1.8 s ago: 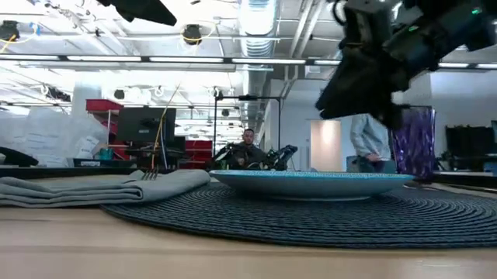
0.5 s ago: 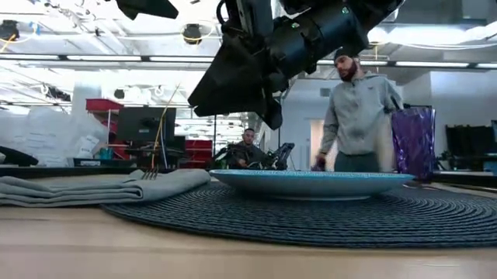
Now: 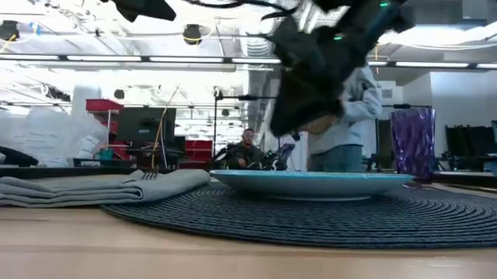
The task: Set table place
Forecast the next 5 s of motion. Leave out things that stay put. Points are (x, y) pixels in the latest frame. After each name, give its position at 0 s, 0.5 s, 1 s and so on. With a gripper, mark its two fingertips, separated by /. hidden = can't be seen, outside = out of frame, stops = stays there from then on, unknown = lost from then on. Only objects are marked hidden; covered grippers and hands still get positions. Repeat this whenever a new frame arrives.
left gripper: (176, 15)/(172, 20) (176, 14)/(173, 20) (177, 13)/(173, 19) (177, 13)/(173, 19) (177, 13)/(173, 19) (177, 13)/(173, 19) (177, 13)/(173, 19) (177, 13)/(173, 19) (179, 9)/(175, 15) (180, 4)/(177, 9) (176, 3)/(173, 9)
right gripper: (277, 136)/(272, 129) (364, 155)/(358, 148) (419, 167)/(414, 161) (443, 168)/(438, 162) (443, 168)/(437, 163) (455, 170)/(446, 164) (467, 171)/(455, 166) (471, 169)/(454, 163) (475, 168)/(455, 163) (483, 170)/(459, 165) (490, 170)/(458, 168)

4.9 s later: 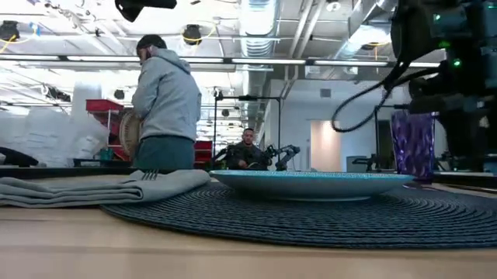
silver table knife: (468, 188) (468, 188) (468, 188) (468, 188) (468, 188) (467, 187) (466, 187) (466, 188) (466, 188) (464, 184) (460, 177)
right gripper: (489, 169)/(458, 167) (494, 174)/(459, 174) (495, 181)/(464, 184) (495, 189)/(471, 192) (495, 190)/(474, 191) (488, 190)/(475, 188) (475, 178)/(462, 176) (473, 173)/(455, 171) (483, 185)/(454, 183) (482, 186)/(458, 185) (470, 177)/(463, 175)

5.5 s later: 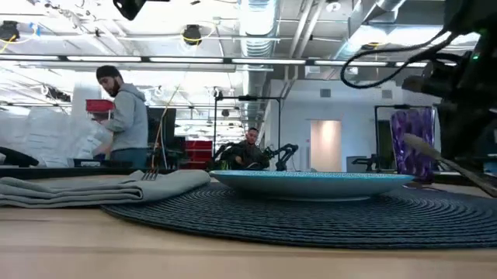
silver table knife: (451, 165) (448, 164) (450, 183) (450, 187) (450, 187) (450, 187) (450, 187) (450, 187) (450, 187) (447, 188) (446, 191)
left gripper: outside outside outside outside (171, 3)/(167, 8) (179, 12)/(175, 18) outside outside outside outside outside
right gripper: (451, 164)/(444, 160) (442, 156)/(436, 153) (439, 154)/(432, 150) (467, 170)/(458, 167) (483, 172)/(474, 169) (483, 174)/(474, 171) (483, 188)/(474, 185) (483, 193)/(474, 191) (483, 193)/(474, 191) (483, 193)/(474, 191) (449, 164)/(440, 160)

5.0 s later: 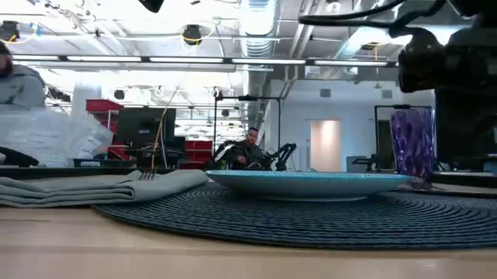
right gripper: (449, 164)/(440, 160) (492, 175)/(483, 171) outside outside outside outside outside outside outside (419, 107)/(415, 102) outside

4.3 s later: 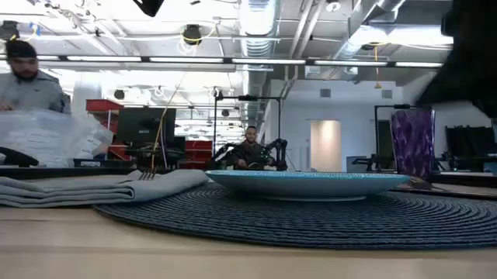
right gripper: (419, 107)/(415, 102) outside outside outside outside (470, 193)/(462, 188) (439, 194)/(431, 190) (431, 194)/(424, 190) (433, 193)/(425, 189) (444, 194)/(435, 189) (431, 191)/(423, 187)

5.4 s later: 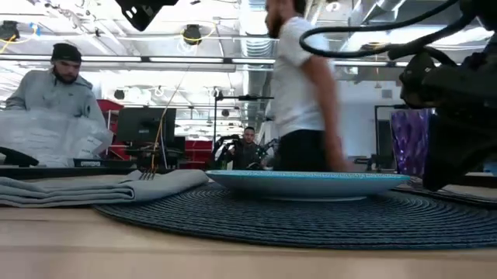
silver table knife: (446, 193) (446, 193) (446, 193) (446, 193) (446, 193) (442, 189) (439, 185) (435, 181) (433, 177) (434, 178) (441, 187)
right gripper: (432, 191)/(424, 188) (430, 192)/(422, 188) (436, 167)/(428, 161) (444, 187)/(427, 184) (440, 191)/(428, 188) (435, 189)/(424, 185) (430, 187)/(420, 183) (426, 184)/(416, 180) (422, 177)/(414, 174) (424, 180)/(416, 176) (425, 182)/(416, 179)

